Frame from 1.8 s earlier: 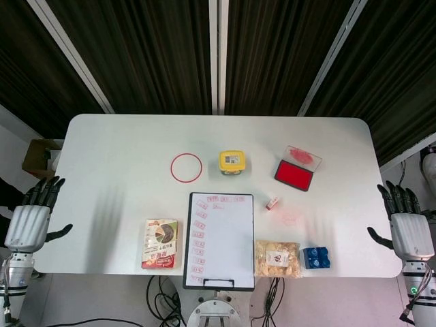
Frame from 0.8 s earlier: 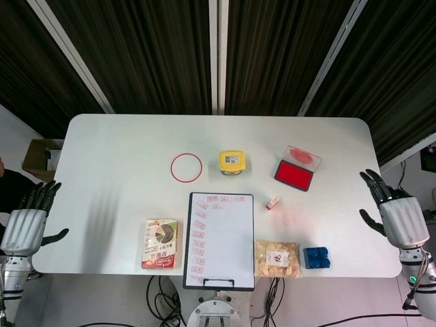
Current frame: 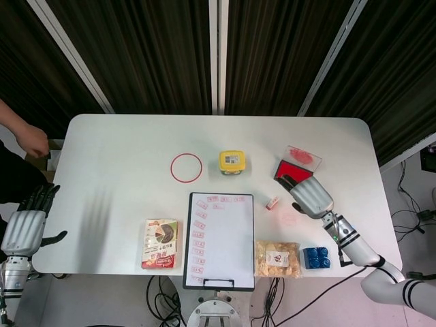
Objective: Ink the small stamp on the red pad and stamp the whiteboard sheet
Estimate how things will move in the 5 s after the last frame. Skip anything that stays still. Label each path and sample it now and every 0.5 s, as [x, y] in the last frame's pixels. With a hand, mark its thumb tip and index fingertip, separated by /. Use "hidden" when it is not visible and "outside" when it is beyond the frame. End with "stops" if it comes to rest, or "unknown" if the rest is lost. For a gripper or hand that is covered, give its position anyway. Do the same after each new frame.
small white and red stamp: [272, 203] [272, 203] [272, 203] [272, 203] [272, 203] [271, 200] [270, 190] [290, 180] [307, 172] [305, 174] [304, 175]
right robot hand: [293, 204]/[275, 178] [283, 207]/[268, 188] [278, 207]/[266, 192] [274, 206]/[265, 195] [274, 206]/[266, 197] [273, 204]/[266, 197] [272, 195]/[268, 187] [291, 184]/[288, 176] [305, 175]/[305, 167] [303, 177]/[302, 168] [302, 178]/[301, 169]
human hand: [37, 157]/[45, 156] [21, 181]/[31, 178] outside outside outside outside outside outside outside outside outside

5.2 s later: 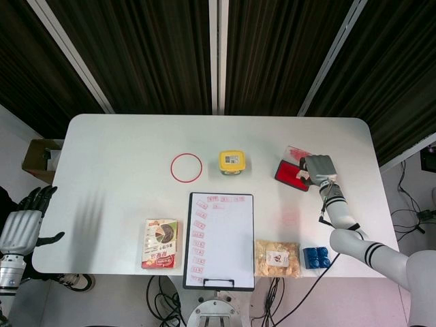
small white and red stamp: [303, 175] [304, 173] [299, 166] [261, 189] [245, 196] [237, 201] [235, 203] stops
left robot hand: [64, 233]/[57, 187] [64, 232]/[57, 186] [67, 232]/[59, 185] [61, 234]/[53, 187] [57, 235]/[48, 188] [55, 236]/[44, 189] [53, 236]/[42, 190] [52, 236]/[41, 190] stops
right robot hand: [301, 178]/[301, 169] [302, 177]/[302, 168] [298, 170]/[298, 161] [262, 192]/[260, 184] [245, 200]/[243, 192] [237, 204]/[234, 196] [234, 206]/[231, 198] stops

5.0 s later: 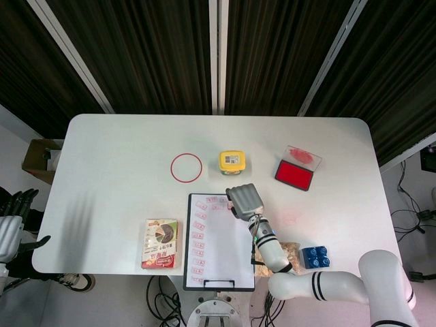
small white and red stamp: [233, 204] [253, 198] [281, 207] [288, 212] [289, 213] [290, 215] stops
left robot hand: [50, 236]/[38, 190] [56, 236]/[46, 189] [61, 236]/[52, 189] [62, 236]/[53, 190] stops
right robot hand: [232, 208]/[230, 200] [251, 201]/[250, 193] [280, 210]/[278, 202] [287, 216]/[286, 208] [288, 217]/[287, 209] [289, 218]/[288, 210] [290, 218]/[289, 211] [291, 219]/[289, 211] [291, 219]/[290, 212] [293, 219]/[288, 208] [303, 223]/[293, 198]

